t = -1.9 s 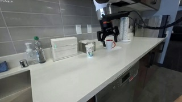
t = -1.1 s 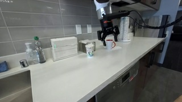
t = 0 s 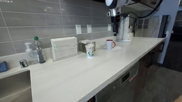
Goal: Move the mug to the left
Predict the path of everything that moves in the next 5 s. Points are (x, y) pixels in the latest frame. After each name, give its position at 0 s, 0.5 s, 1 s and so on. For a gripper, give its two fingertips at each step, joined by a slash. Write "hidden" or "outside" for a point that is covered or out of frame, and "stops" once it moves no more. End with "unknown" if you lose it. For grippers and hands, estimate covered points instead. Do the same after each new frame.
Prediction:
white mug with red handle: (110, 44) (110, 44) (110, 44) (110, 44) (110, 44) (110, 44) (110, 44) (110, 44) (111, 44) (112, 41) (110, 39)
gripper: (117, 33)/(116, 36) (116, 33)/(115, 35) (116, 33)/(115, 36) (113, 35)/(113, 38) (111, 38)/(111, 41) (110, 40)/(109, 43) (109, 42)/(108, 44) (110, 43)/(110, 43) (110, 43)/(110, 43) (112, 39)/(112, 39) (110, 36)/(110, 36)

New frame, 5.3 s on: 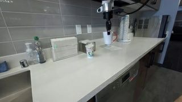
white mug with red handle: (109, 38) (107, 37) (102, 36) (89, 38) (82, 42) (82, 45) (82, 47) (81, 49) (81, 51) stops
gripper: (109, 34)/(109, 35) (108, 32)/(108, 32) (103, 33)/(104, 33) (88, 33)/(88, 33) (82, 39)/(82, 40) (82, 43)/(82, 43) (82, 44)/(82, 44) (80, 48)/(80, 48) (79, 49)/(79, 49) (79, 50)/(79, 51) (79, 50)/(79, 51)

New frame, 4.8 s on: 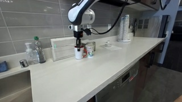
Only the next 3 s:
gripper: (79, 50)/(79, 51) (79, 50)/(79, 51) (78, 50)/(78, 51) (77, 48)/(77, 50) (77, 43)/(75, 47) (84, 37)/(80, 40) (102, 28)/(98, 26)

